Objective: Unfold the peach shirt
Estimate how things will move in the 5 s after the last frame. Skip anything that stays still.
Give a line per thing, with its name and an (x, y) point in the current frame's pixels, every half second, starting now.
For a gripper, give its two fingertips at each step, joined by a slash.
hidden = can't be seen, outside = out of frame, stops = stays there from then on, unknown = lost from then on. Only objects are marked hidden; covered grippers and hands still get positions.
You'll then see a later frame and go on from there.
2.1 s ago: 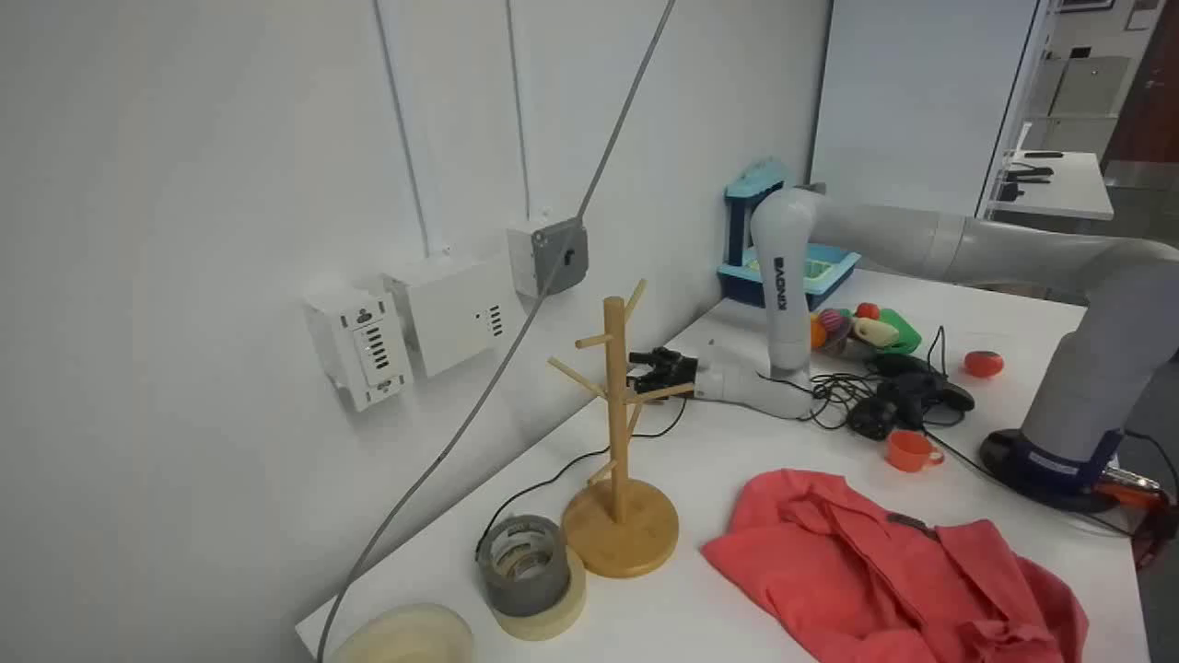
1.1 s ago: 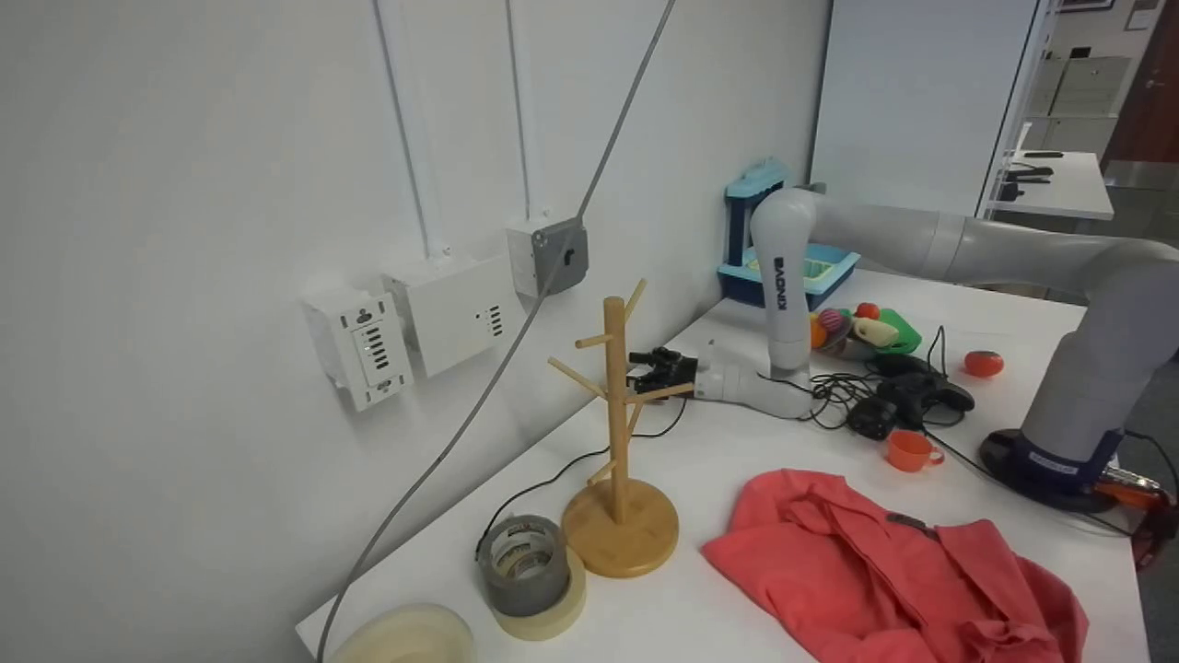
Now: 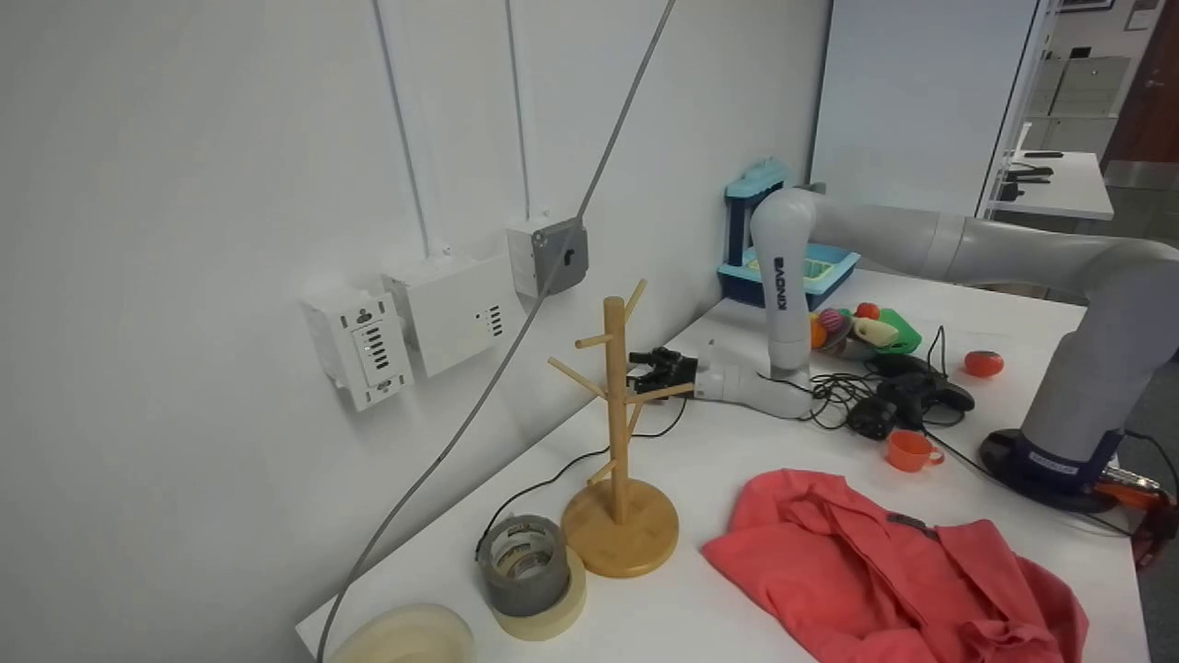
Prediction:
gripper: outside outside (1117, 189)/(1109, 221) (1033, 179)/(1013, 210) (1032, 259)/(1016, 300) (994, 351)/(980, 403) (988, 355)/(972, 406) (937, 399)/(916, 447) (925, 431)/(902, 478) (916, 451)/(894, 500) (875, 467)/(851, 514)

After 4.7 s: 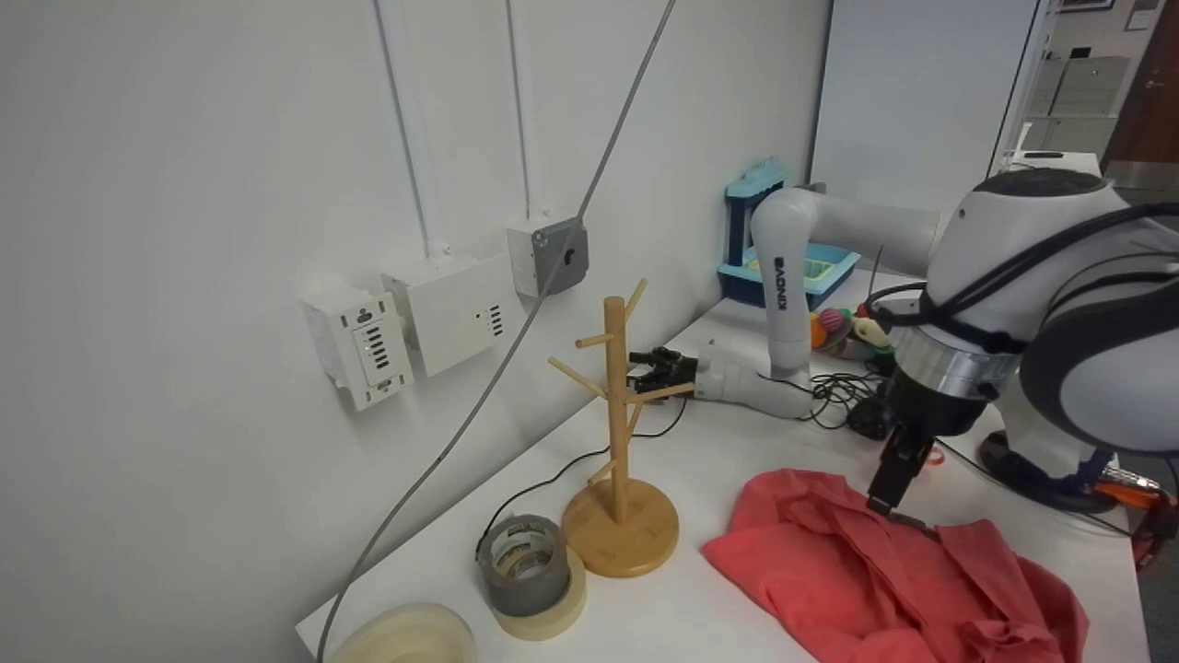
peach shirt: (897, 578) (897, 578) (897, 578) (897, 578) (897, 576) (894, 578) (881, 586) (877, 596) (875, 605) stops
gripper: (902, 459)/(879, 507) (868, 470)/(843, 517) (859, 486)/(833, 531) (845, 508)/(830, 533) (827, 505)/(825, 508) (796, 530)/(795, 533) (747, 590)/(745, 594) outside outside outside outside

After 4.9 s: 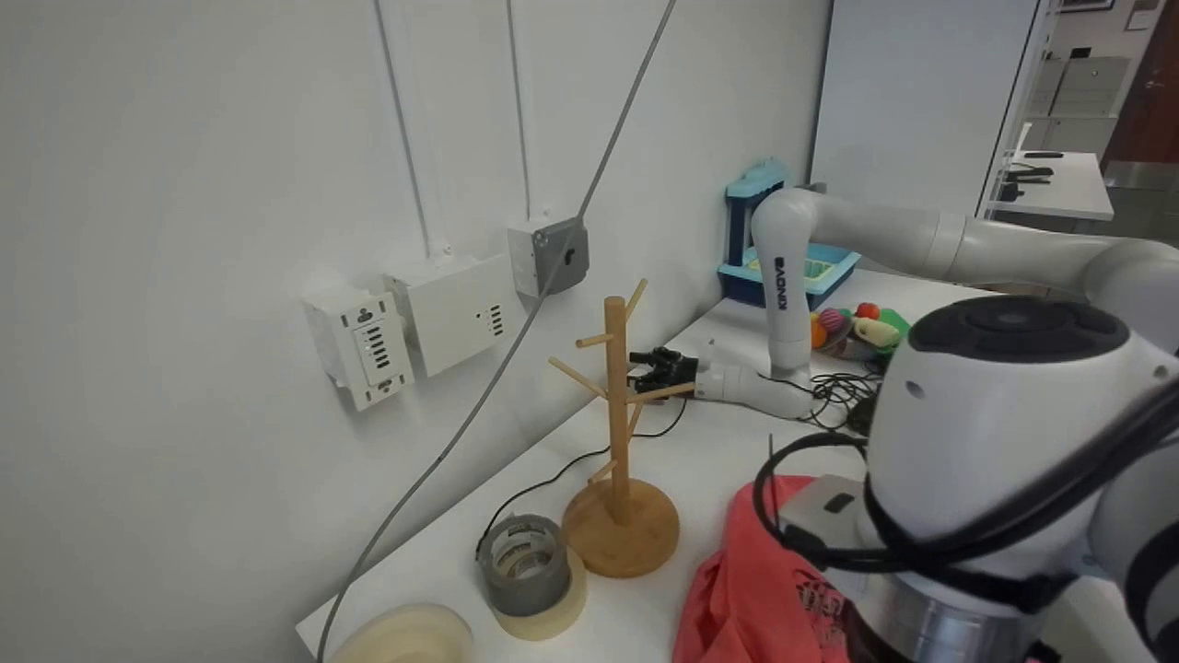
peach shirt: (875, 608) (875, 608) (875, 608) (875, 608) (875, 608) (875, 608) (875, 608) (875, 608) (875, 608) (885, 615) (899, 625)
gripper: outside outside (955, 660)/outside outside outside outside outside outside outside outside outside

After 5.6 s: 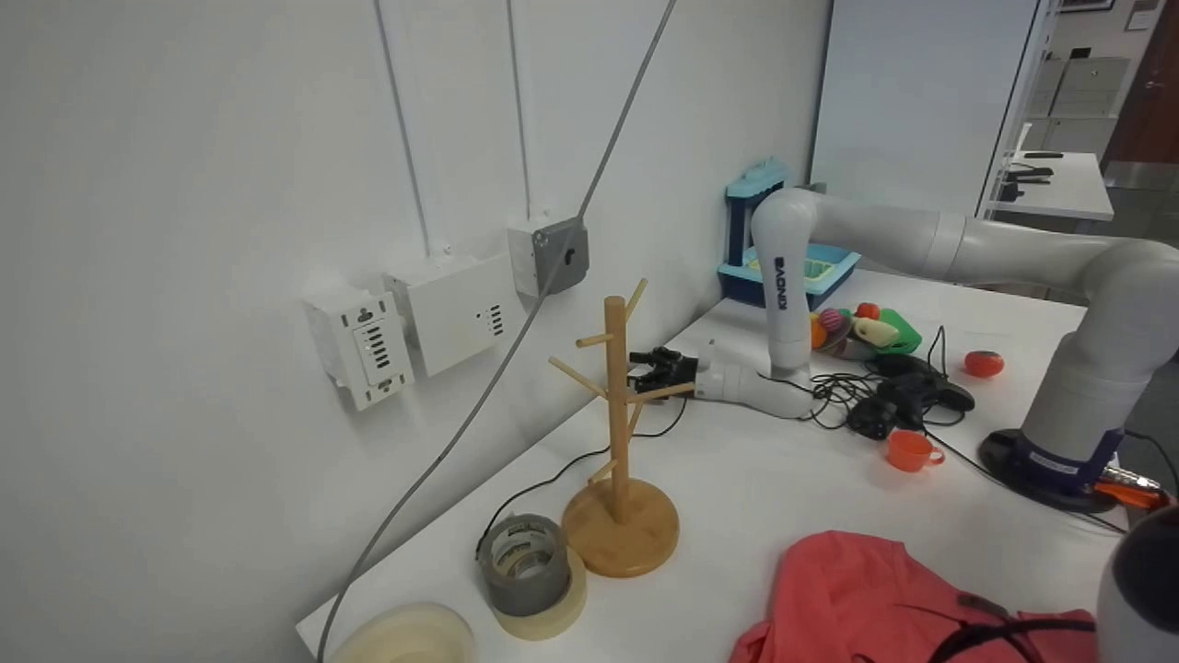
peach shirt: (916, 637) (916, 637) (916, 637) (916, 637) (916, 637) (916, 637) (916, 637) (913, 634) (902, 626) (894, 619) (881, 609)
gripper: outside outside outside outside outside outside outside outside (855, 601)/(855, 601) (830, 578)/(830, 579) (822, 567)/(822, 568)

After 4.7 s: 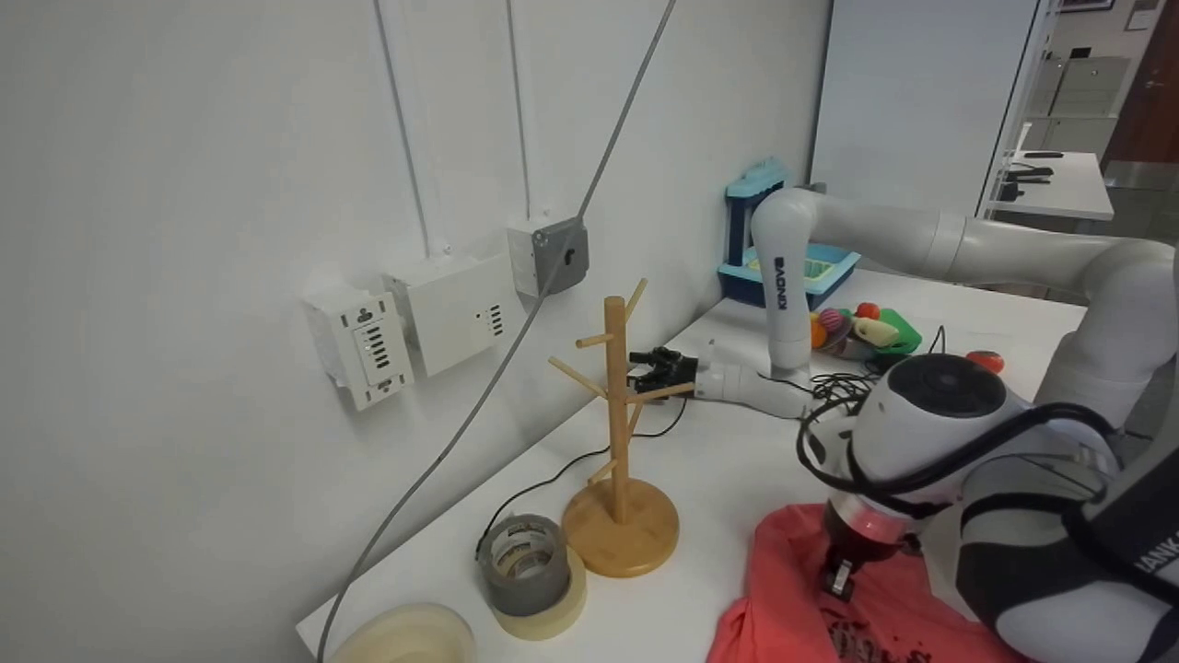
peach shirt: (892, 617) (875, 605) (863, 595) (852, 588) (842, 580) stops
gripper: (830, 577)/(830, 578) (813, 555)/(812, 556) (789, 517)/(788, 517) (785, 502)/(785, 503) (802, 498)/(802, 499) (852, 549)/(852, 550) (954, 642)/(954, 642) outside outside outside outside

